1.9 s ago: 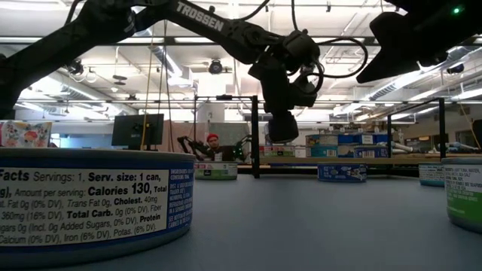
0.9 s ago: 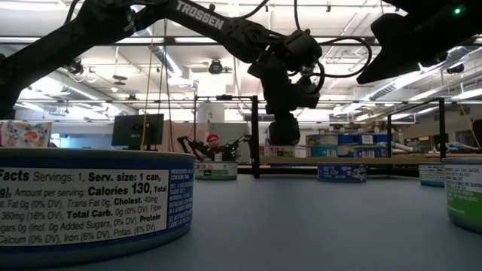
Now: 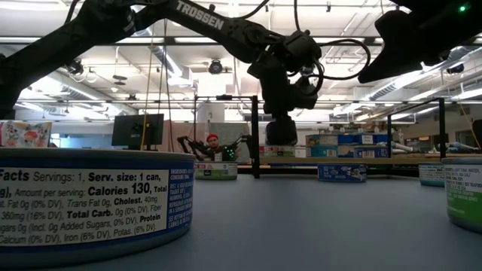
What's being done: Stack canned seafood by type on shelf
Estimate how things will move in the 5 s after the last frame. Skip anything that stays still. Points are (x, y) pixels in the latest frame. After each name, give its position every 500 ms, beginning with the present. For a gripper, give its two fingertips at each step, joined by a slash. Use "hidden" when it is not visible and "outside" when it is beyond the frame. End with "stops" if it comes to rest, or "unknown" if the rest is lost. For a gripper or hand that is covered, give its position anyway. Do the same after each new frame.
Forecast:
green-labelled seafood can: (282, 136) (279, 137) (283, 140) (298, 144) (317, 149) (326, 150) (326, 150) (325, 150) (320, 150) (311, 150) (298, 150)
robot's left gripper: (282, 122)/(283, 137) (280, 123)/(281, 138) (282, 117)/(282, 131) (279, 120)/(281, 133) (281, 118)/(282, 132) (309, 126)/(307, 136) (329, 121)/(329, 121) (326, 134)/(326, 134) (304, 143)/(304, 143) (314, 127)/(314, 127) (296, 145)/(296, 145)
robot's right gripper: (361, 80)/(361, 80) (362, 81)/(362, 81) (362, 82)/(362, 82) (362, 82)/(362, 82) (362, 83)/(362, 83) (368, 85)/(368, 85) (380, 67)/(380, 67) stops

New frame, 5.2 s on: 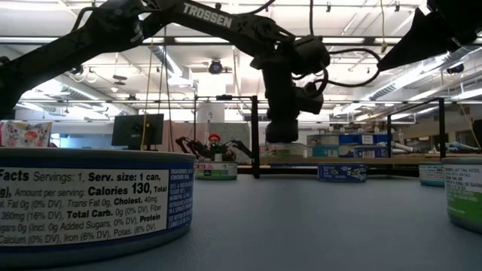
robot's left gripper: (288, 142)/(288, 142) (287, 140)/(287, 140) (289, 136)/(289, 136) (315, 91)/(316, 91) (331, 86)/(331, 86) (321, 83)/(321, 83) (270, 59)/(270, 59) (242, 55)/(242, 55) (229, 59)/(229, 59) stops
robot's right gripper: (380, 68)/(380, 68) (380, 68)/(380, 68) (380, 69)/(380, 69) (373, 82)/(374, 82) (361, 95)/(361, 95) (349, 78)/(349, 78) (312, 80)/(312, 80) (276, 100)/(276, 100) (278, 139)/(278, 139) (281, 145)/(281, 145) (284, 147)/(284, 147)

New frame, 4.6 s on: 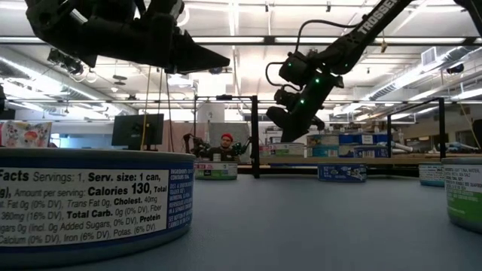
robot's left gripper: (228, 61)/(228, 61) (228, 61)/(228, 61) (228, 61)/(228, 61) (228, 63)/(228, 63) (228, 65)/(228, 65) (227, 69)/(227, 69) (226, 71)/(226, 71) (202, 90)/(202, 90) (87, 125)/(86, 125) outside outside
robot's right gripper: (282, 145)/(282, 145) (284, 147)/(284, 147) (286, 143)/(287, 143) (278, 128)/(278, 128) (266, 121)/(266, 121) (282, 117)/(282, 117) (304, 103)/(304, 103) (313, 88)/(313, 89) stops

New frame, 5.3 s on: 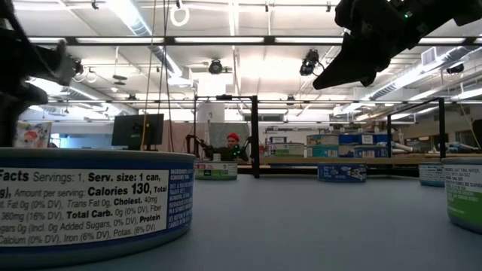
blue-labelled tuna can: hidden hidden hidden (139, 153) hidden hidden (214, 175) (223, 174) stops
robot's left gripper: outside (22, 160)/(21, 160) (105, 117)/(105, 117) (145, 107)/(145, 107) (40, 150)/(40, 150) (107, 181)/(107, 181) (175, 186)/(175, 186) (207, 171)/(207, 171) (188, 101)/(188, 101) (181, 72)/(181, 72) (180, 75)/(180, 75)
robot's right gripper: (315, 86)/(315, 86) (315, 86)/(315, 86) (315, 86)/(315, 86) (307, 94)/(308, 97) (274, 107)/(275, 108) (272, 112)/(273, 112) (270, 109)/(271, 111) (263, 95)/(264, 98) (250, 76)/(251, 80) (237, 109)/(236, 109) (244, 155)/(238, 150)

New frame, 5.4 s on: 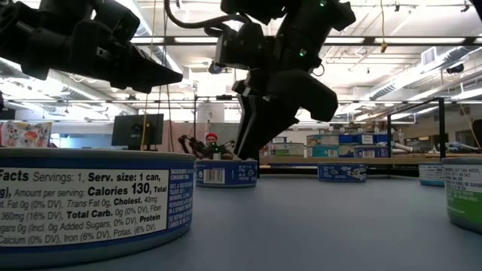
blue-labelled tuna can: (227, 173) (229, 172) (230, 168) (225, 154) (214, 139) (221, 143) (227, 152) stops
robot's right gripper: (243, 156)/(239, 153) (238, 177)/(236, 174) (233, 138)/(233, 138) (223, 119)/(223, 119) (214, 96)/(214, 96) (225, 111)/(225, 111) (228, 122)/(228, 124) (220, 113)/(226, 127) (223, 98)/(230, 113) (223, 107)/(233, 118) (219, 124)/(231, 132)

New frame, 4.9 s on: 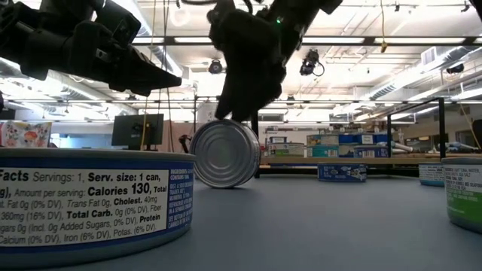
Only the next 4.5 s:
blue-labelled tuna can: (224, 154) (224, 154) (224, 154) (263, 135) (309, 113) (354, 91) (366, 120) (371, 137) (374, 140) (374, 141)
robot's right gripper: (220, 116)/(232, 125) (221, 126)/(230, 132) (225, 129)/(228, 131) (248, 82)/(250, 83) (327, 54)/(330, 49) (353, 84)/(354, 76) (364, 124)/(362, 115) (369, 137)/(367, 129) (371, 141)/(369, 128) (370, 141)/(368, 126)

